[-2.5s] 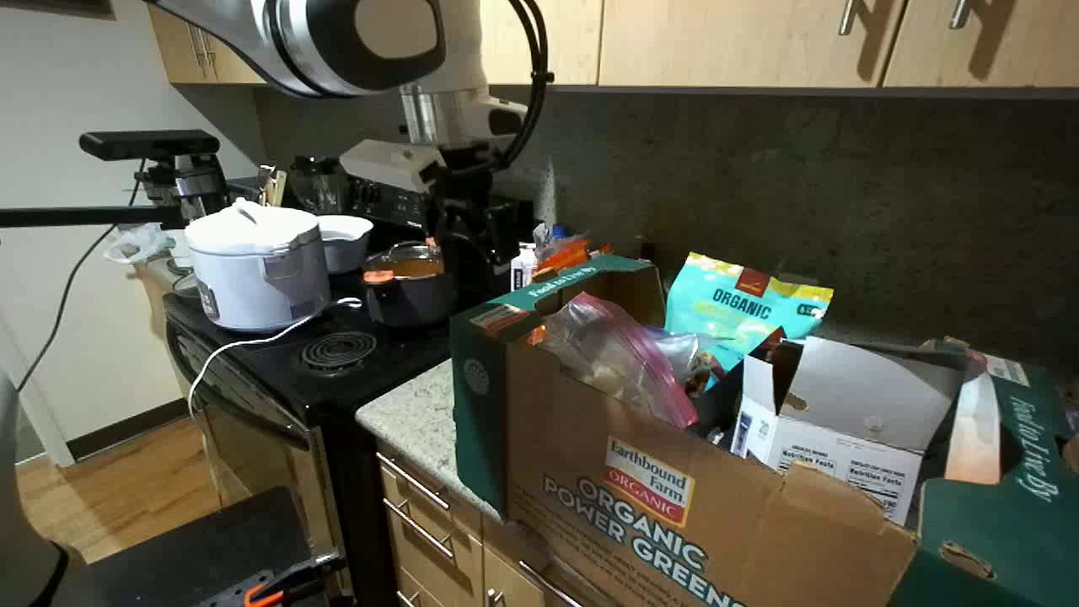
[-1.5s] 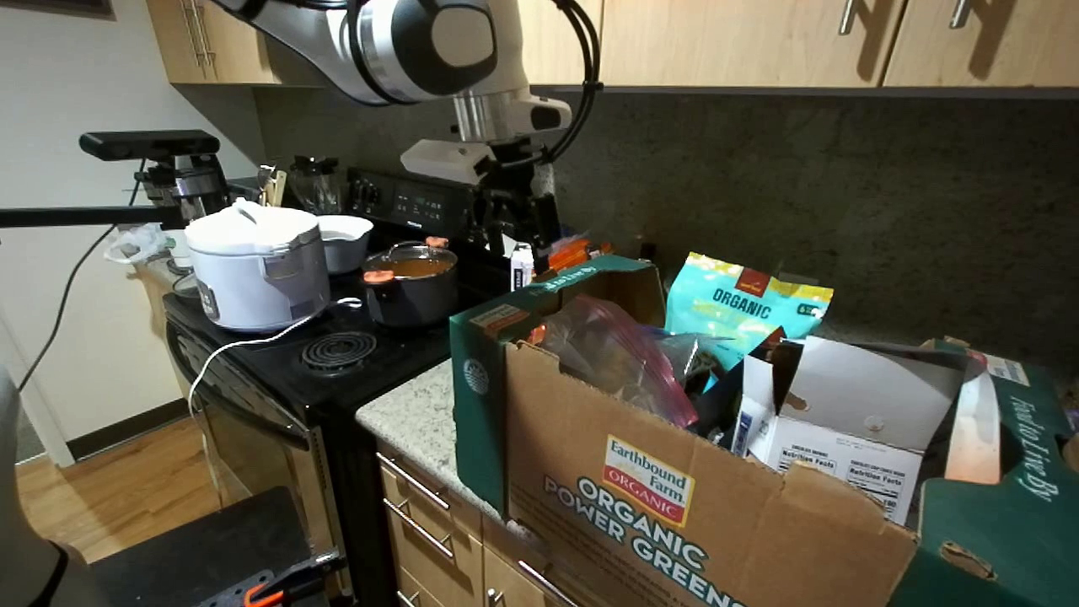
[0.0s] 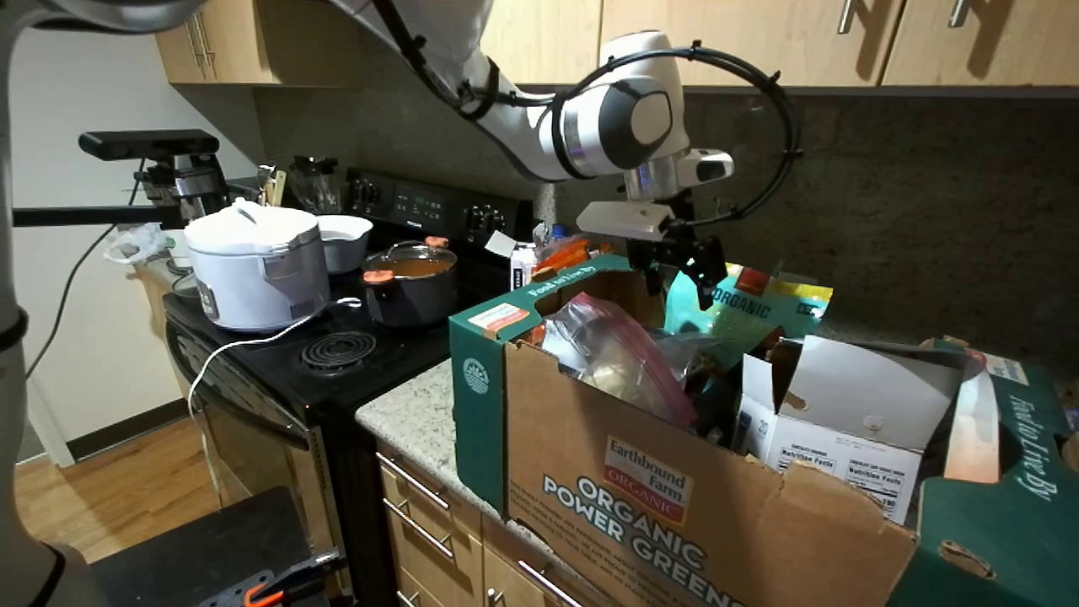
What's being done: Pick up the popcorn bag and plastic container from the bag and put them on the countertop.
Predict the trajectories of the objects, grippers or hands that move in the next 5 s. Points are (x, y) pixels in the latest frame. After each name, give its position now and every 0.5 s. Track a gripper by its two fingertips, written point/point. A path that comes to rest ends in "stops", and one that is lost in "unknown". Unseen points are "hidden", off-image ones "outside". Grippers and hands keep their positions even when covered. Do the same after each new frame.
gripper: (705, 306)/(657, 294) (718, 341)/(672, 324) (709, 369)/(676, 350) (696, 333)/(688, 328) (672, 267)/(672, 266) (677, 272)/(675, 271) (694, 318)/(671, 306) (691, 360)/(659, 333) (676, 367)/(658, 348) (664, 357)/(663, 355) (664, 336)/(664, 335)

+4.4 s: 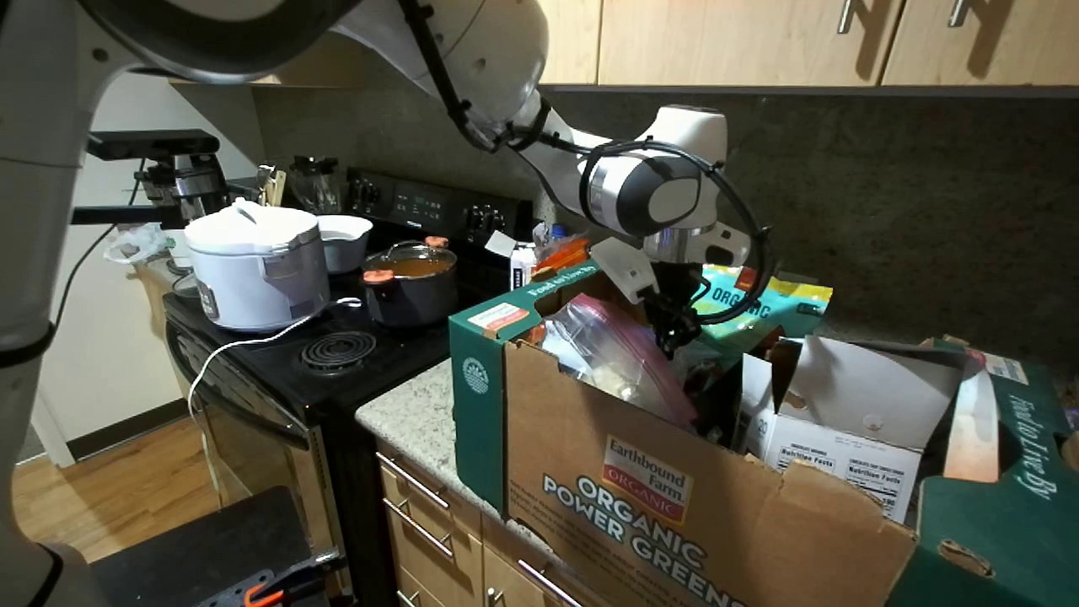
clear bag of popcorn: (668, 371) (661, 359) (655, 347) (644, 311) (633, 271) (615, 241) (589, 222) (563, 203) (551, 206) (548, 194) (546, 196)
gripper: (667, 360)/(662, 354) (664, 341)/(663, 341) (661, 311)/(660, 311) (653, 267)/(652, 266) (649, 208)/(649, 208) (632, 161)/(631, 161) (596, 127)/(595, 127) (566, 128)/(566, 128) (554, 141)/(553, 141) (546, 130)/(546, 130) (542, 132)/(542, 133)

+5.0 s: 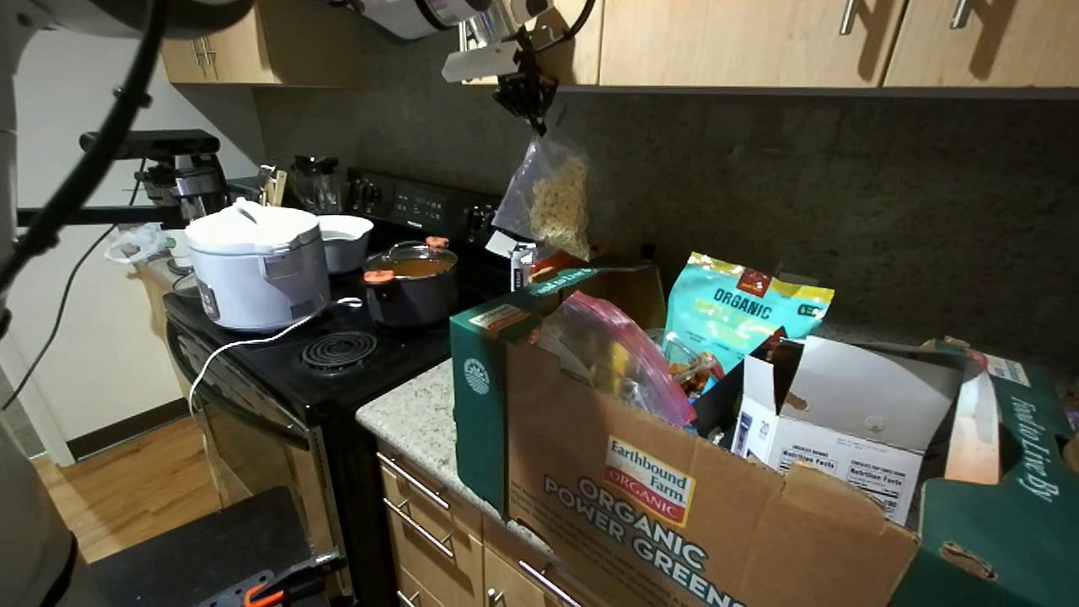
clear bag of popcorn: (546, 196) (546, 203) (548, 214) (552, 224) (555, 230) stops
gripper: (542, 132)/(542, 133) (542, 133)/(542, 133) (539, 156)/(539, 156) (533, 175)/(532, 175) (537, 200)/(536, 200) (549, 216)/(536, 213) (555, 198)/(523, 191) (544, 188)/(508, 180) (550, 179)/(514, 170) (539, 187)/(504, 177) (585, 177)/(552, 170)

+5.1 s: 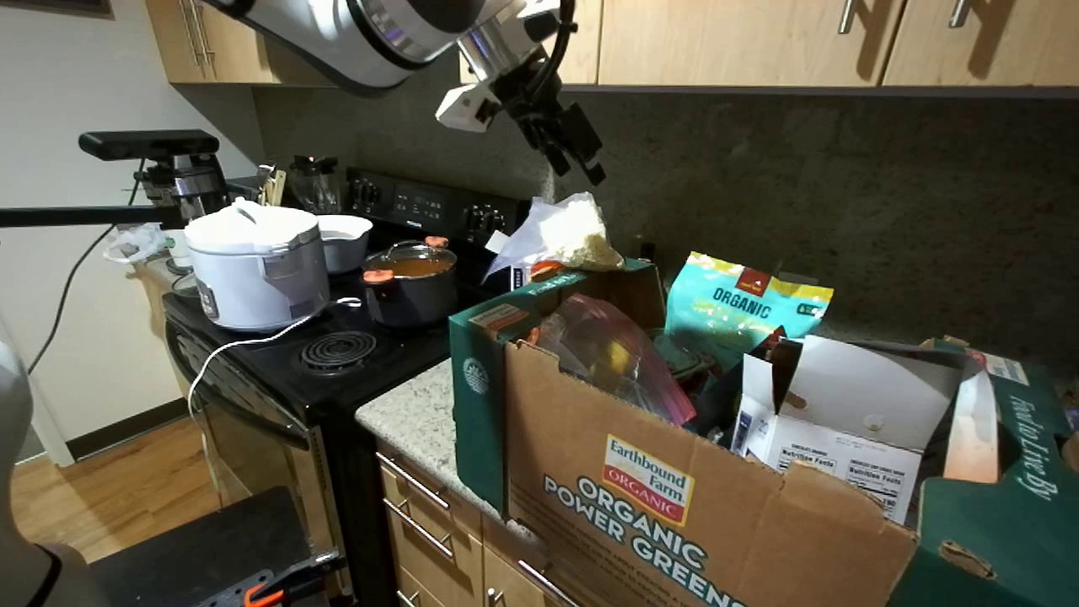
plastic container of peanut butter cups: (673, 376) (673, 376) (673, 376) (673, 376) (673, 376) (673, 376) (674, 381) (672, 382) (666, 374) (659, 355) (653, 333)
gripper: (600, 180)/(567, 172) (634, 195)/(602, 182) (671, 244)/(644, 221) (693, 284)/(669, 254) (690, 328)/(664, 295) (687, 361)/(661, 327) (680, 381)/(655, 347) (680, 376)/(668, 360) (673, 350)/(671, 348) (665, 309)/(664, 308) (658, 282)/(657, 281)

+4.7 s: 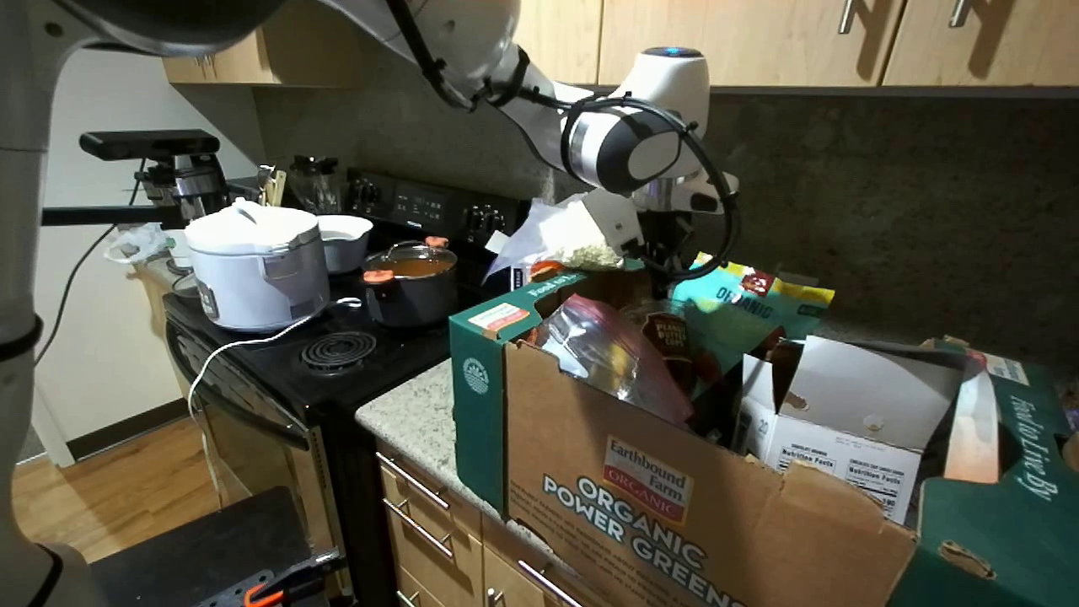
plastic container of peanut butter cups: (656, 346) (651, 327) (663, 305) (677, 283) (688, 271) (681, 254) (646, 235) (609, 216) (561, 208) (510, 203) (467, 217)
gripper: (661, 297)/(660, 296) (659, 277)/(658, 276) (665, 254)/(664, 253) (681, 233)/(680, 232) (692, 217)/(691, 217) (682, 197)/(681, 196) (659, 172)/(657, 172) (613, 151)/(612, 150) (559, 147)/(558, 147) (505, 143)/(504, 143) (462, 154)/(461, 154)

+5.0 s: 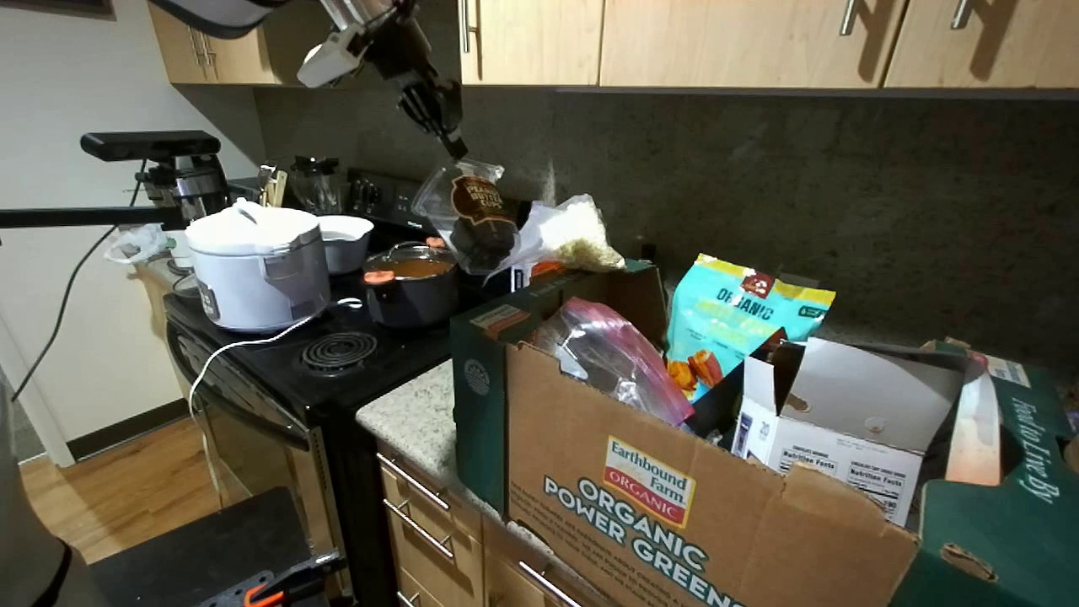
plastic container of peanut butter cups: (467, 217) (433, 236) (420, 263) (412, 292) (407, 321) (401, 344) (410, 354) (424, 361) stops
gripper: (462, 154)/(461, 154) (426, 178)/(425, 178) (408, 211)/(407, 211) (413, 246)/(412, 246) (412, 274)/(411, 274) (399, 302)/(399, 301) (401, 315)/(401, 314) (419, 320)/(419, 319) stops

